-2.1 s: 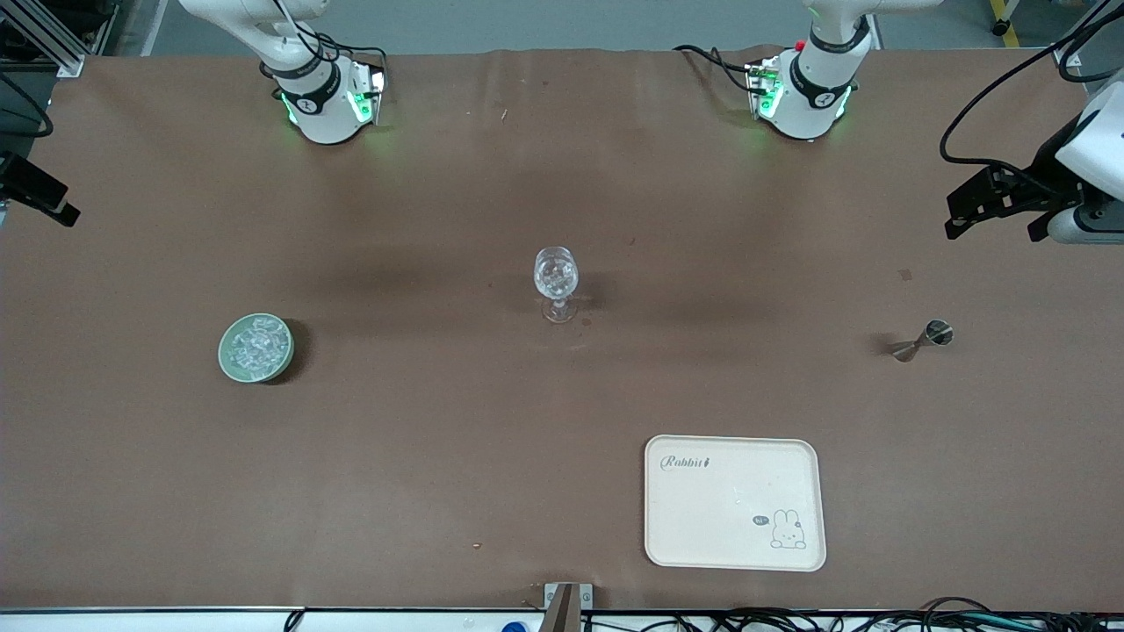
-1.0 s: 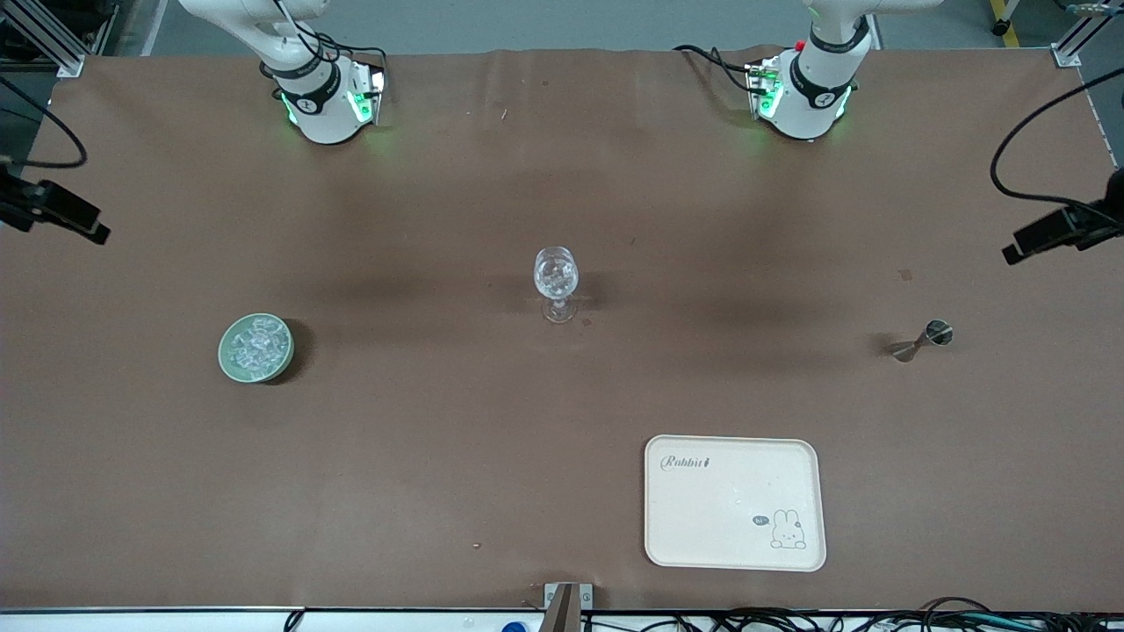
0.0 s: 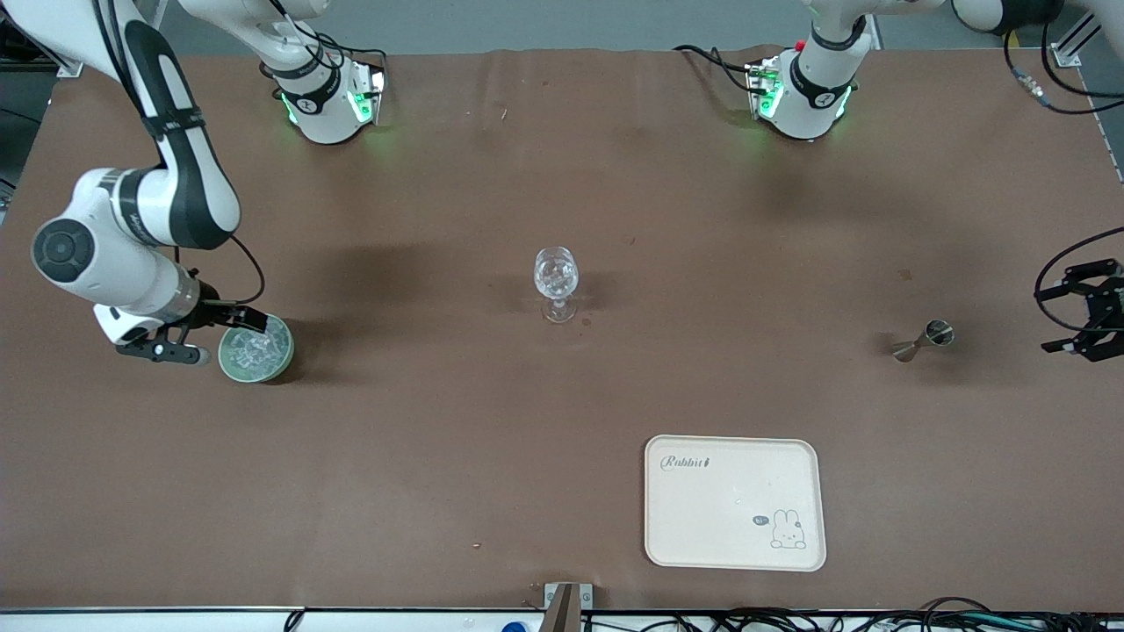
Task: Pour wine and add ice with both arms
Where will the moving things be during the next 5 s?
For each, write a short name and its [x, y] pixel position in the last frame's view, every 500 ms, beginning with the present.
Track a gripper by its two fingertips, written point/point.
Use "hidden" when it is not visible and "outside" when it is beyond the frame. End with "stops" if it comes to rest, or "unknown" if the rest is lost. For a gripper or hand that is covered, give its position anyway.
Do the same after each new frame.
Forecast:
steel jigger: [924, 341] [924, 341] [924, 341] [924, 341] [922, 342] [932, 344] [928, 325] [908, 305] [810, 288] [699, 261] [656, 262]
clear ice cube: [253, 349] [253, 349] [253, 349] [253, 349] [253, 349] [236, 339] [157, 283] [84, 230] [61, 210] [51, 209] [51, 209]
robot's left gripper: [1044, 346]/[1037, 299] [980, 358]/[975, 313] [935, 367]/[932, 323] [920, 364]/[915, 321] [912, 358]/[908, 336] [921, 355]/[917, 345] [933, 340]/[929, 329] [902, 314]/[900, 302] [795, 296]/[796, 284] [686, 270]/[687, 258] [614, 261]/[616, 249]
robot's right gripper: [211, 320]/[258, 327] [241, 329]/[272, 333] [249, 335]/[274, 338] [255, 336]/[271, 338] [257, 336]/[269, 337] [227, 330]/[240, 332] [159, 307]/[174, 310] [70, 210]/[88, 213] [64, 203]/[82, 205] stops

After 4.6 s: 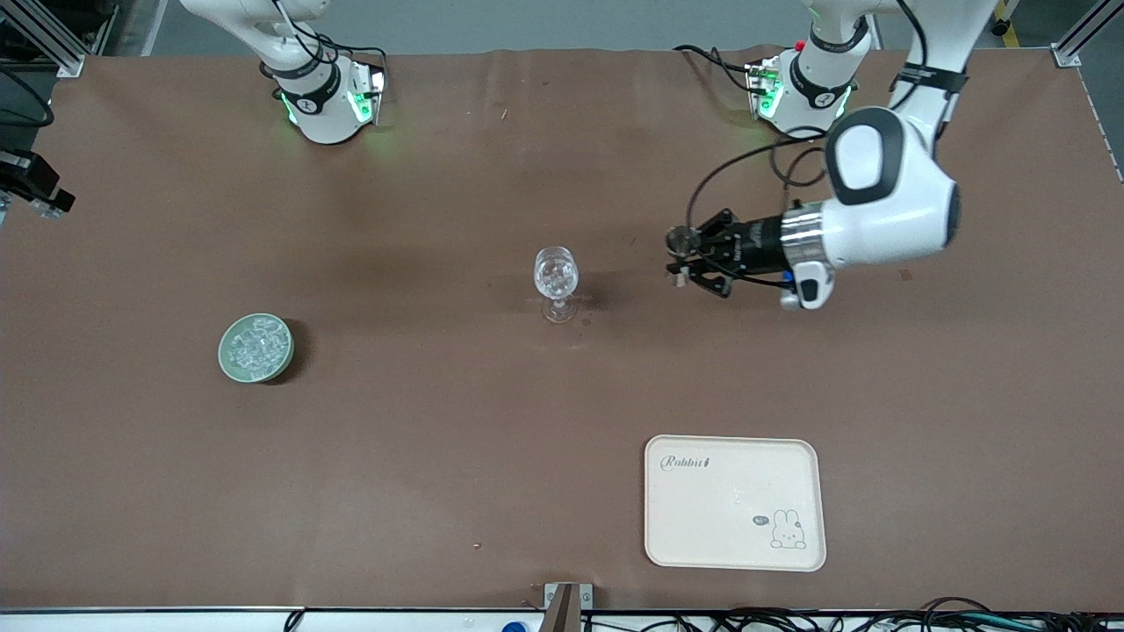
steel jigger: [681, 256] [652, 263] [622, 269] [592, 276] [594, 276] [596, 276] [597, 276] [625, 287] [653, 299] [745, 356] [789, 424]
clear ice cube: [49, 209] [51, 210] [53, 210] [54, 211] [54, 211] [54, 211] [54, 211] [114, 213] [175, 215] [314, 226] [486, 243]
robot's left gripper: [669, 268]/[670, 256] [609, 263]/[611, 251] [598, 284]/[601, 273] [588, 283]/[592, 273] [588, 282]/[593, 273] [593, 287]/[598, 278] [594, 284]/[598, 275] [587, 287]/[590, 276] [635, 310]/[635, 297] [740, 373]/[735, 360] [784, 438]/[776, 426]
robot's right gripper: [51, 201]/[69, 204] [56, 202]/[74, 205] [57, 202]/[75, 205] [57, 202]/[75, 205] [57, 202]/[76, 205] [58, 202]/[76, 205] [58, 202]/[76, 205] [60, 203]/[78, 206] [161, 209]/[178, 213] [320, 218]/[335, 224] [490, 236]/[504, 243]

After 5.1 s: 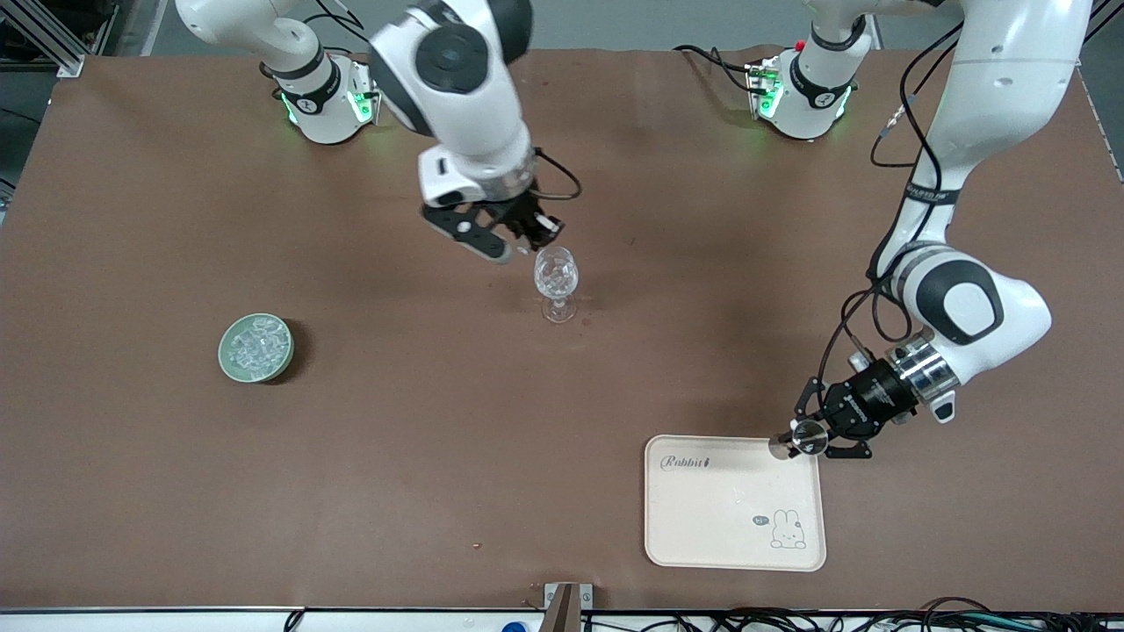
steel jigger: [797, 441] [792, 458] [787, 475] [783, 488] stops
clear ice cube: [525, 248] [537, 257] [550, 267] [558, 274] stops
robot's left gripper: [790, 454]/[781, 442] [776, 487]/[767, 476] [784, 497]/[776, 487] [800, 508]/[776, 482] [847, 487]/[817, 439] [898, 461]/[890, 409] [925, 456]/[922, 403] [956, 356]/[991, 330] [932, 265]/[997, 262] [908, 226]/[974, 227] [907, 250]/[974, 251]
robot's right gripper: [523, 237]/[535, 244] [552, 245]/[564, 252] [548, 254]/[559, 261] [541, 249]/[567, 264] [521, 247]/[567, 274] [356, 267]/[410, 298] [132, 290]/[195, 318] outside/[72, 246] outside/[67, 228] stops

